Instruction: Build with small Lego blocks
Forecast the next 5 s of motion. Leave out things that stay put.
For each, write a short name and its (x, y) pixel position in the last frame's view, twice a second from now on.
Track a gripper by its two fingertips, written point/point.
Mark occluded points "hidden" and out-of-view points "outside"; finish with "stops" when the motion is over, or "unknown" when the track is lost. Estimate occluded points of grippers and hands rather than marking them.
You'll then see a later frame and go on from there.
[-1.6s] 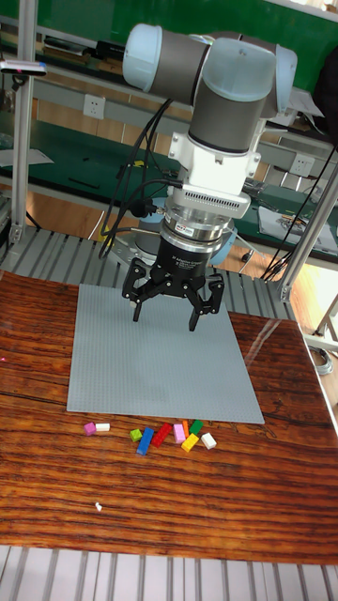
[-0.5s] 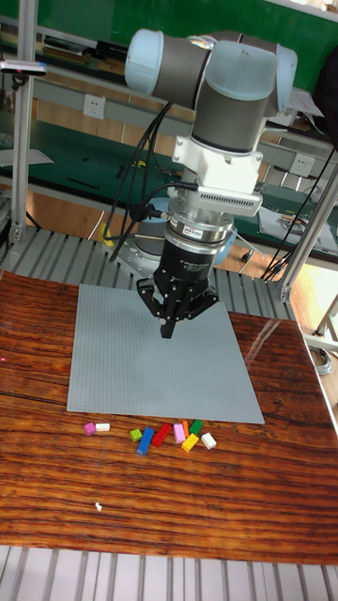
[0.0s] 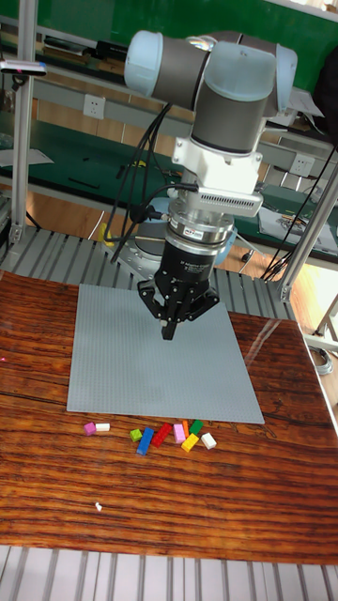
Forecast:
black robot gripper: (165, 339)/(170, 340) (168, 346)/(173, 346) (171, 352)/(176, 352) (173, 356)/(178, 357) (177, 361)/(182, 361) (182, 364)/(187, 364) (184, 367)/(189, 368) (179, 368)/(183, 369) (169, 361)/(174, 361) (165, 355)/(170, 356) (177, 382)/(182, 383)

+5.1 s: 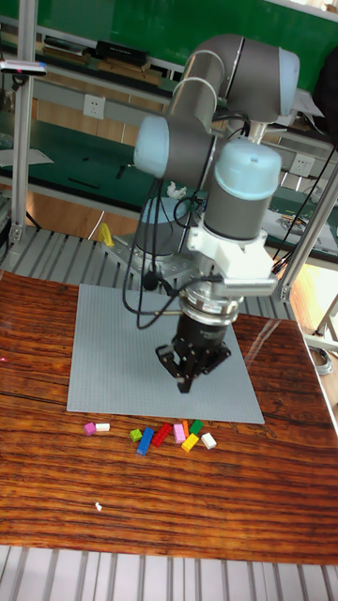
black robot gripper: (182, 392)/(186, 392) (195, 411)/(203, 410) (208, 431)/(219, 428) (213, 434)/(226, 432) (216, 435)/(228, 433) (212, 439)/(224, 437) (209, 443)/(222, 440) (207, 445)/(220, 443) (208, 443)/(221, 440) (209, 440)/(223, 437) (206, 443)/(221, 440)

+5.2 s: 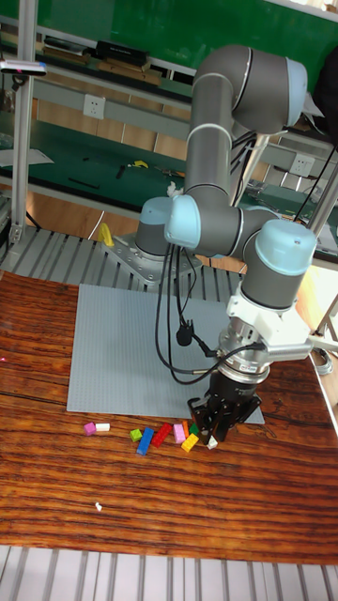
white Lego brick: (210, 441) (211, 442) (211, 442) (211, 442) (212, 442) (212, 442) (212, 442) (213, 440) (210, 423) (203, 397) (194, 385)
black robot gripper: (205, 444)/(220, 440) (206, 444)/(220, 441) (206, 445)/(220, 442) (206, 445)/(220, 443) (207, 445)/(220, 443) (207, 445)/(219, 443) (207, 445)/(219, 443) (208, 443)/(220, 441) (204, 426)/(216, 424) (198, 399)/(209, 399) (188, 387)/(199, 388)

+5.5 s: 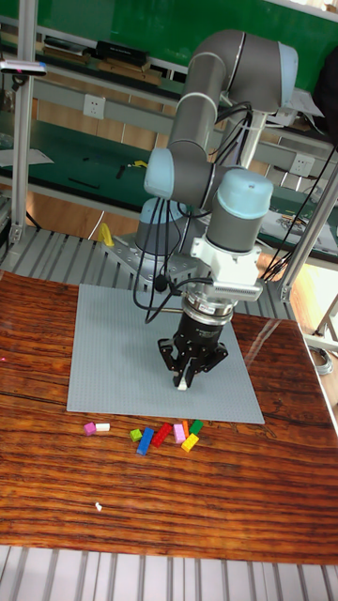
white Lego brick: (182, 384) (186, 389) (189, 393) (179, 391) (170, 389) (167, 389) (168, 391) (170, 392) (171, 394) stops
black robot gripper: (177, 386)/(187, 387) (180, 391)/(191, 391) (183, 395)/(195, 396) (174, 393)/(185, 394) (164, 392)/(175, 392) (161, 392)/(172, 392) (163, 393)/(174, 393) (164, 395)/(176, 395) (165, 397)/(177, 397) stops

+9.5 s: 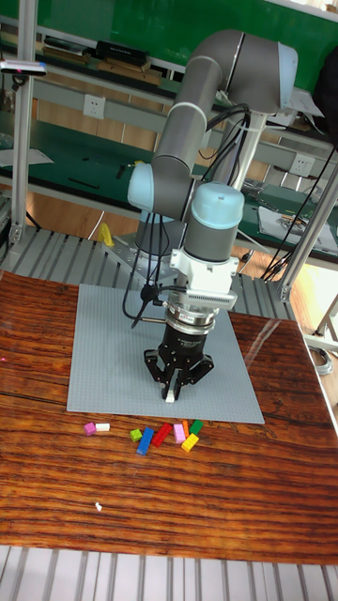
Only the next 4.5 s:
black robot gripper: (164, 399)/(176, 400) (164, 399)/(176, 400) (164, 399)/(176, 400) (162, 399)/(179, 399) (160, 398)/(183, 398) (158, 397)/(187, 396) (163, 392)/(185, 392) (170, 388)/(180, 389) (174, 394)/(179, 395) (172, 397)/(176, 398)

